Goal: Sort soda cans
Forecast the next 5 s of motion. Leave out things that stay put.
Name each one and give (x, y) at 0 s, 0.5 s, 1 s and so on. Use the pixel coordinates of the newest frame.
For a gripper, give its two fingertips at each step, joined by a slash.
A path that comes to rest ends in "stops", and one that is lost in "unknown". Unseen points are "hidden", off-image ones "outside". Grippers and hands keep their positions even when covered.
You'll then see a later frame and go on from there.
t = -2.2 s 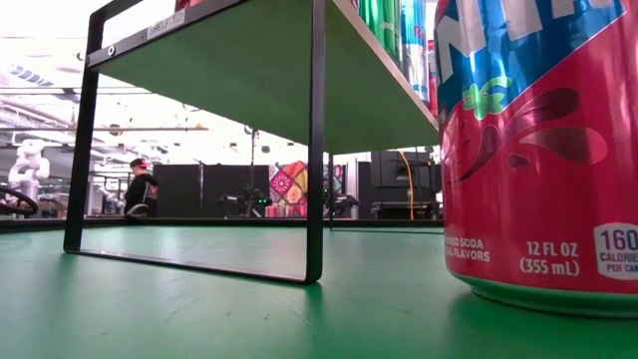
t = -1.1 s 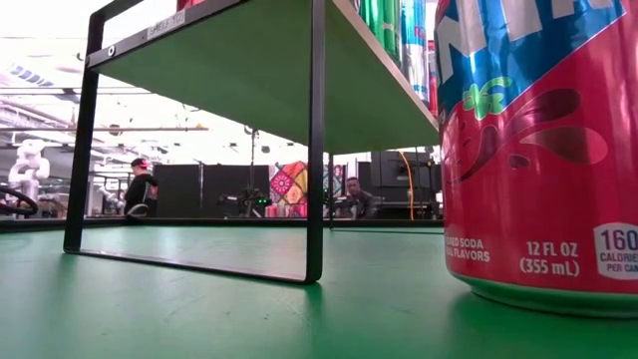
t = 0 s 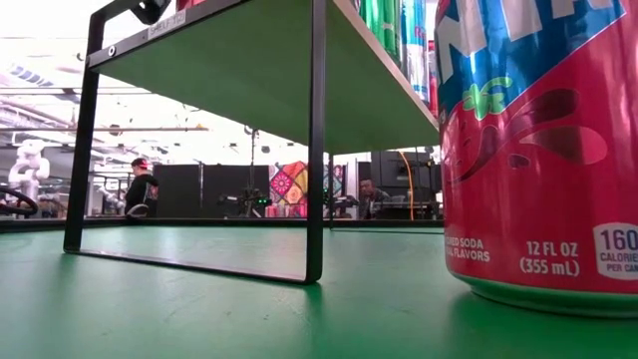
left gripper: (135, 0)/(164, 10) (138, 0)/(168, 11) (141, 0)/(172, 11) (145, 0)/(175, 12) (140, 0)/(171, 10) (136, 0)/(166, 9) (132, 0)/(161, 7) (126, 0)/(155, 7) (120, 0)/(148, 6) (131, 0)/(144, 10) (164, 0)/(140, 20)

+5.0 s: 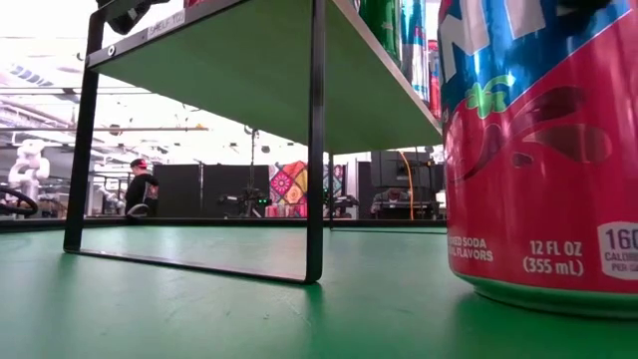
red strawberry Fanta can: (558, 141) (568, 75) hidden hidden hidden hidden hidden hidden hidden hidden hidden

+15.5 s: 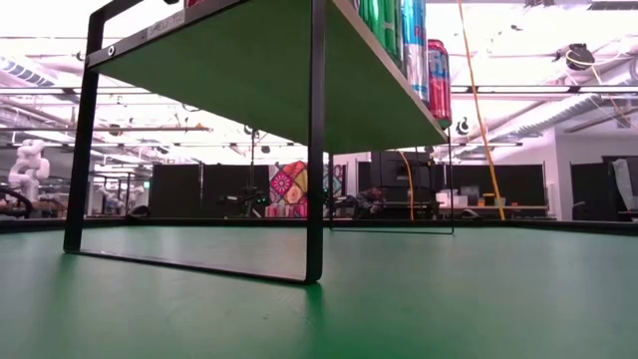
red strawberry Fanta can: hidden (157, 2) (155, 7) (159, 11) (162, 11) (165, 10) (165, 10) (165, 10) (165, 10) (168, 10) (172, 9)
left gripper: outside (150, 0)/(164, 0) (147, 0)/(161, 5) (145, 0)/(160, 13) (147, 0)/(161, 16) (149, 0)/(163, 16) (142, 0)/(158, 15) (132, 0)/(152, 20) (134, 0)/(153, 20) (140, 0)/(157, 19) (145, 0)/(159, 20)

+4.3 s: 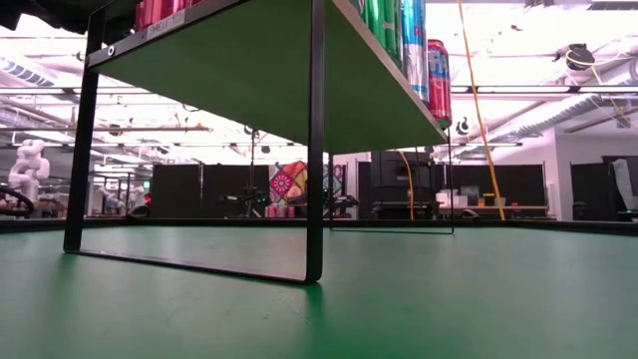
left gripper: (138, 0)/(155, 18) (145, 0)/(159, 20) outside outside outside outside outside (100, 0)/(136, 22) (102, 0)/(139, 21) (100, 2)/(141, 32) (97, 7)/(141, 58)
right gripper: outside outside outside outside outside outside outside outside (529, 11)/(527, 64) (547, 12)/(532, 72) (538, 29)/(530, 84)

